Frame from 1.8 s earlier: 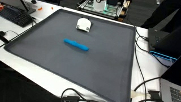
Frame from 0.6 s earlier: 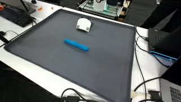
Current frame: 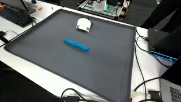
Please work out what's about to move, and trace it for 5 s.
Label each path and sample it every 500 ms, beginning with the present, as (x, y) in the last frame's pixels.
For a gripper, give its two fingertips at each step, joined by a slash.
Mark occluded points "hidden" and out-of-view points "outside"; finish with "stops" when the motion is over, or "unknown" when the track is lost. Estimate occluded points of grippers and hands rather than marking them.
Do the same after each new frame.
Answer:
gripper: outside/(94, 1) (90, 8)/(92, 12) (89, 13)/(90, 18) (88, 16)/(87, 21) (86, 18)/(85, 23) (85, 19)/(84, 24) (84, 20)/(83, 25) (85, 21)/(83, 26) (84, 24)/(83, 27) (84, 26)/(84, 27) (83, 26)/(83, 26)

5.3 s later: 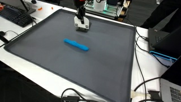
white dough scraper: (82, 22) (83, 17) (85, 11) (86, 15) (87, 23) (87, 25) (88, 27) (88, 33) (86, 39) (82, 44) (82, 45)
gripper: (83, 23)/(83, 24) (84, 14)/(84, 14) (87, 10)/(87, 10) (88, 16)/(89, 16) (88, 23)/(89, 23) (88, 24)/(88, 24) (88, 25)/(89, 25) (89, 31)/(90, 31) (87, 37)/(87, 37) (84, 41)/(84, 41) (83, 43)/(83, 44)

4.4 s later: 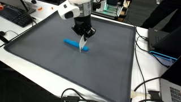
white dough scraper: (83, 43) (82, 45) (82, 46) (81, 48) (81, 49) (82, 48) (83, 47) (85, 46) (83, 44) (80, 42) (79, 42)
gripper: (84, 40)/(85, 40) (83, 43)/(83, 43) (83, 44)/(83, 45) (83, 45)/(83, 45) (83, 45)/(83, 46) (83, 45)/(84, 45) (84, 44)/(85, 44) (88, 43)/(88, 44) (87, 42)/(88, 42) (82, 39)/(83, 39) (80, 39)/(80, 40)

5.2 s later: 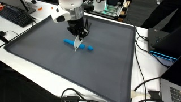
white dough scraper: (78, 43) (78, 43) (79, 44) (79, 44) (79, 45) (80, 45) (81, 44) (81, 42) (80, 41) (76, 38) (75, 39)
gripper: (80, 40)/(80, 40) (80, 40)/(80, 41) (80, 41)/(80, 41) (80, 41)/(81, 42) (81, 42)/(81, 42) (81, 42)/(82, 42) (82, 41)/(83, 41) (84, 40)/(84, 40) (82, 37)/(82, 38) (77, 35)/(77, 35) (75, 35)/(76, 35)

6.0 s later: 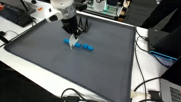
white dough scraper: (74, 41) (74, 42) (75, 43) (75, 43) (75, 42) (74, 40) (74, 38) (73, 37) (71, 38) (69, 38) (69, 40)
gripper: (75, 38)/(76, 38) (76, 39)/(76, 39) (76, 40)/(76, 40) (76, 40)/(77, 40) (77, 40)/(77, 40) (78, 39)/(79, 39) (78, 37)/(78, 37) (74, 34)/(74, 34) (71, 34)/(71, 34) (70, 36)/(71, 37) (69, 38)/(70, 38)

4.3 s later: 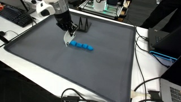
white dough scraper: (69, 38) (69, 39) (69, 40) (69, 41) (69, 41) (70, 40) (72, 38) (74, 34) (76, 25) (81, 21) (82, 20)
gripper: (71, 35)/(71, 36) (69, 38)/(70, 38) (70, 38)/(70, 38) (70, 39)/(71, 39) (71, 39)/(71, 39) (72, 38)/(72, 39) (74, 37)/(74, 37) (76, 33)/(76, 33) (79, 24)/(79, 24) (83, 20)/(83, 21) (84, 21)/(84, 21)

